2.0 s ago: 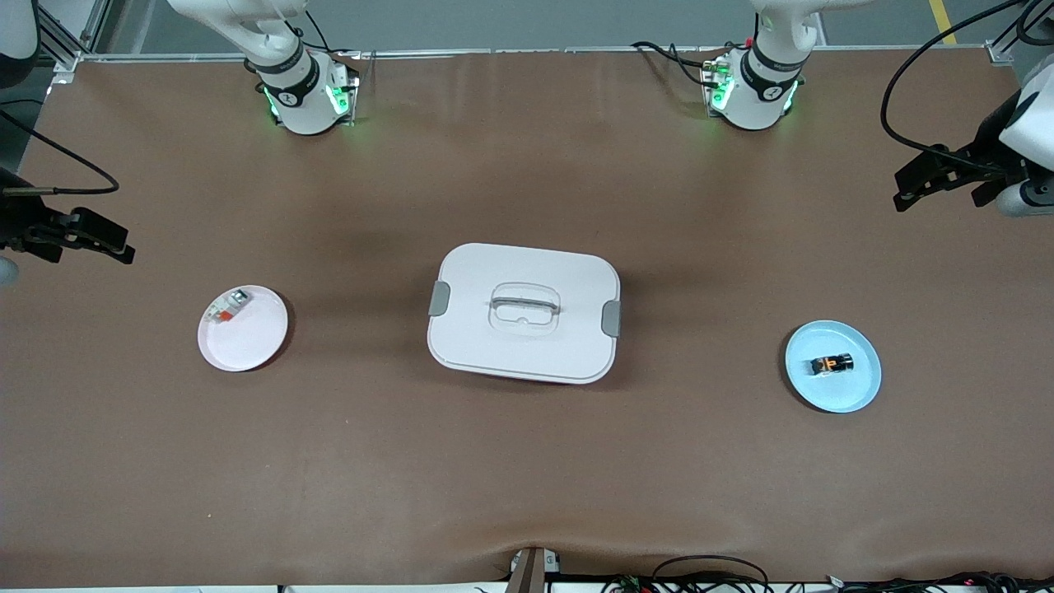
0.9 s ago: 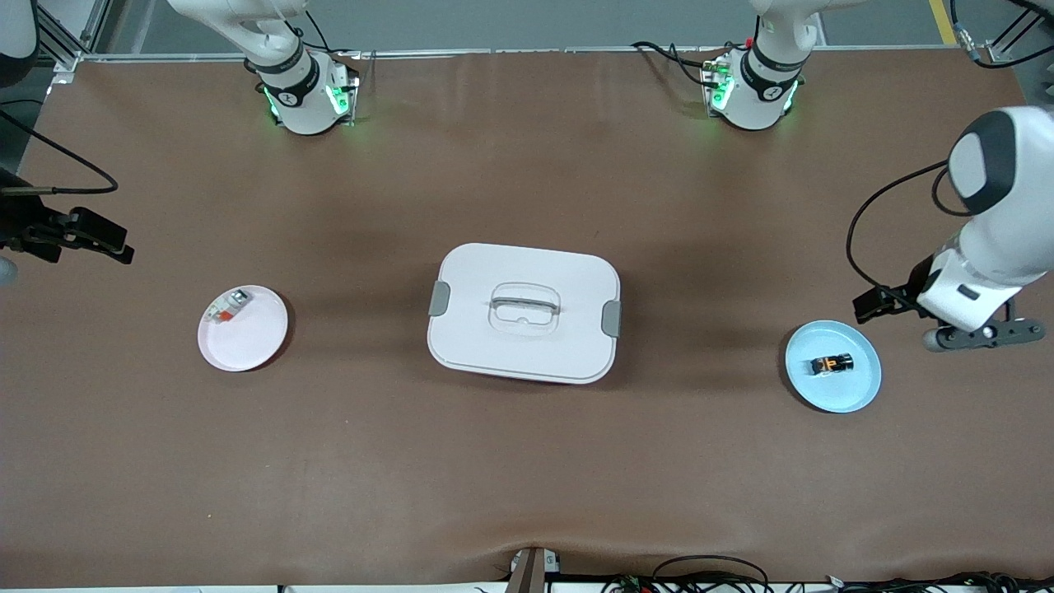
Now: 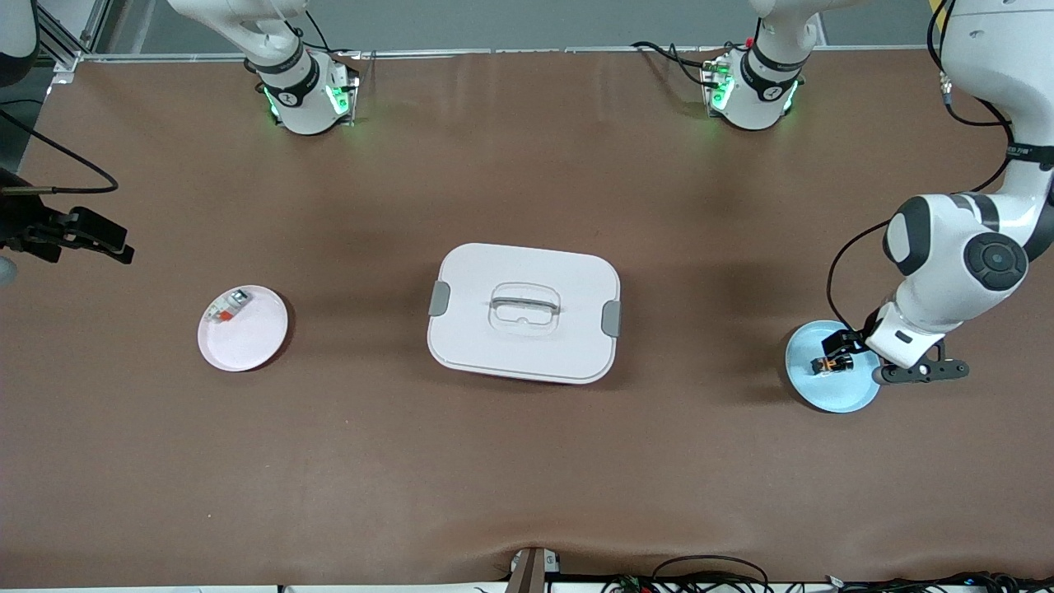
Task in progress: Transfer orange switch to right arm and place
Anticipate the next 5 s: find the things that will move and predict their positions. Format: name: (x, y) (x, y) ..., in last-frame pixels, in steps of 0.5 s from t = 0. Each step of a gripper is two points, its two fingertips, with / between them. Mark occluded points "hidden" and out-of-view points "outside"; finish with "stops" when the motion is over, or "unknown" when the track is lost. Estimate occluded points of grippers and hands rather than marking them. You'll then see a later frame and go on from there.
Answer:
orange and black switch: (832, 364) (832, 364) (832, 364) (832, 364) (832, 364) (832, 364) (828, 356) (824, 344) (790, 319) (723, 287) (627, 253)
robot's left gripper: (831, 357)/(879, 353) (815, 361)/(861, 358) (820, 363)/(866, 361) (817, 365)/(862, 363) (808, 368)/(852, 365) (809, 369)/(852, 366) (816, 374)/(849, 372) (822, 362)/(860, 360) (786, 322)/(823, 314) (713, 296)/(746, 277) (616, 265)/(641, 237)
robot's right gripper: (62, 256)/(129, 257) (63, 256)/(130, 257) (62, 256)/(130, 257) (62, 256)/(130, 257) (62, 256)/(129, 257) (66, 256)/(133, 257) (106, 245)/(172, 241) (196, 216)/(261, 209) (312, 192)/(372, 190) (366, 195)/(417, 190) (403, 194)/(444, 192)

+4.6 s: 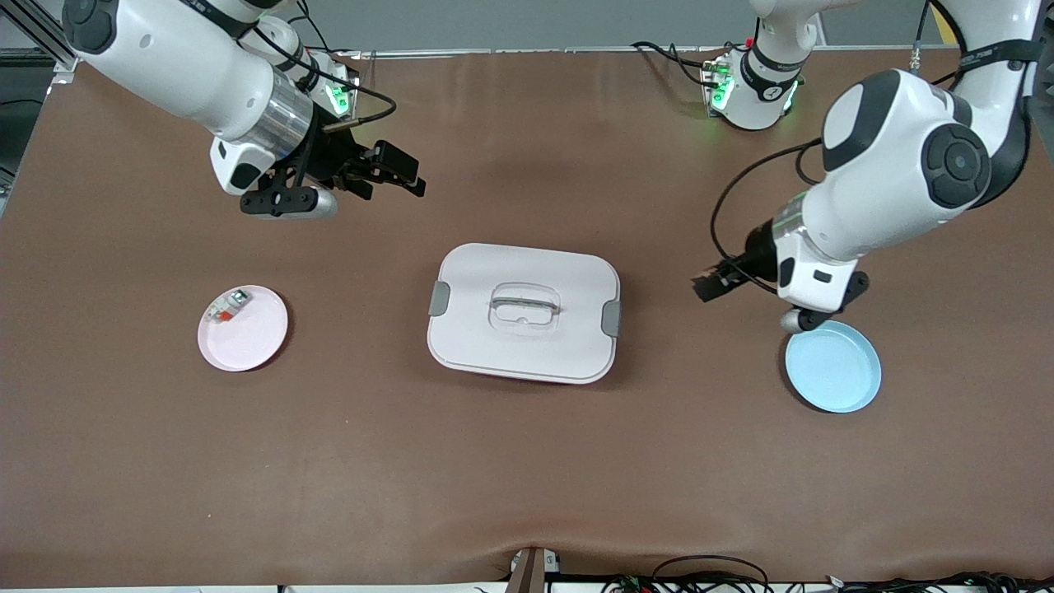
orange and black switch: (706, 282) (608, 246) (535, 231) (515, 227) (503, 219) (501, 217) (499, 216) (498, 216) (483, 219) (415, 223) (311, 261)
robot's left gripper: (697, 291)/(728, 271) (600, 259)/(624, 229) (526, 244)/(546, 208) (508, 242)/(527, 205) (493, 233)/(512, 197) (490, 231)/(510, 196) (490, 231)/(509, 195) (490, 232)/(510, 196) (510, 259)/(535, 210) (646, 308)/(671, 261) (798, 316)/(837, 277)
robot's right gripper: (373, 194)/(422, 190) (412, 193)/(450, 192) (471, 180)/(506, 175) (479, 189)/(514, 188) (484, 204)/(520, 207) (486, 206)/(522, 211) (499, 210)/(520, 213) (503, 211)/(519, 213) (495, 207)/(512, 209) (427, 210)/(447, 207) (301, 257)/(322, 244)

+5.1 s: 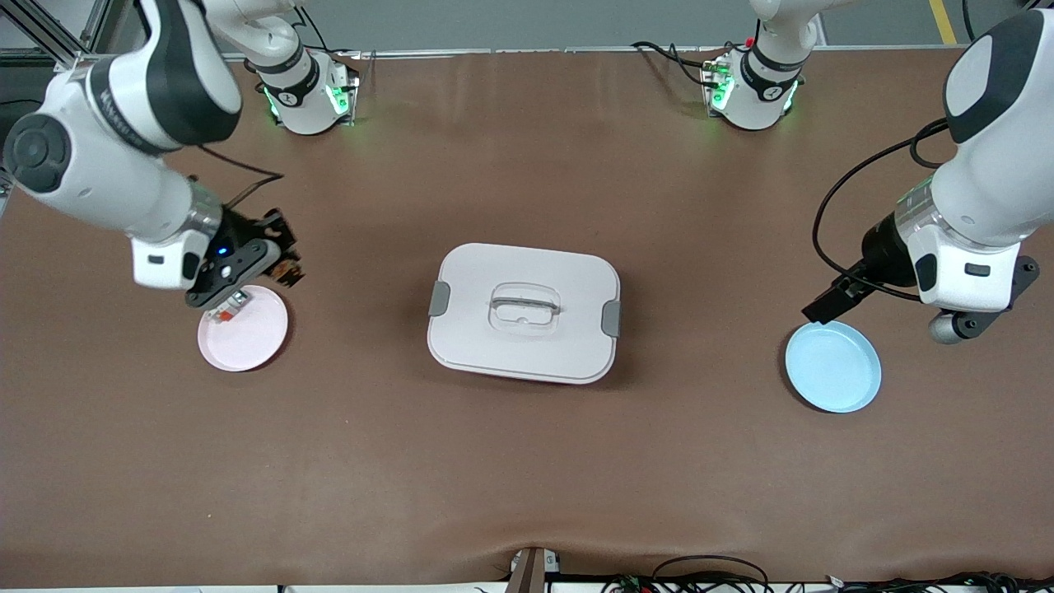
orange and black switch: (287, 272) (241, 320) (242, 338) (246, 335) (250, 328) (254, 321) stops
robot's left gripper: (811, 314)/(854, 277) (877, 299)/(935, 273) (927, 257)/(1000, 240) (928, 228)/(999, 216) (893, 217)/(964, 209) stops
robot's right gripper: (276, 272)/(295, 257) (225, 329)/(239, 310) (225, 351)/(235, 333) (233, 340)/(242, 322) (240, 334)/(247, 317) (247, 329)/(253, 312) (248, 330)/(255, 313) (241, 341)/(255, 304) (223, 340)/(247, 303) (211, 330)/(255, 314) (206, 333)/(252, 332)

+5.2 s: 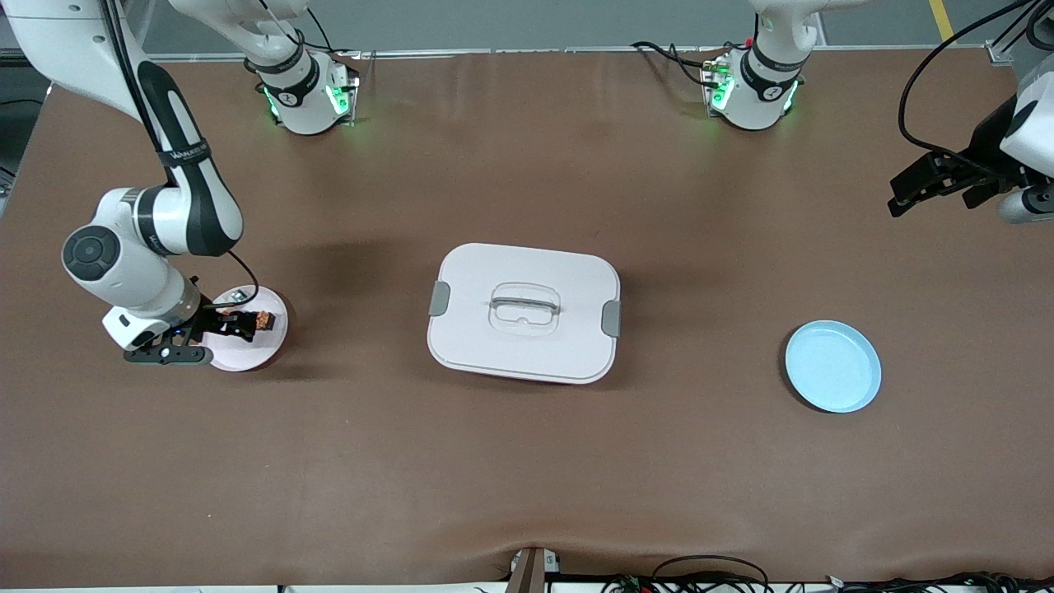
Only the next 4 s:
robot's right gripper: (201, 337)/(247, 337) (165, 322)/(217, 323) (126, 268)/(183, 270) (87, 227)/(149, 229) (44, 209)/(113, 212) (31, 207)/(102, 211) stops

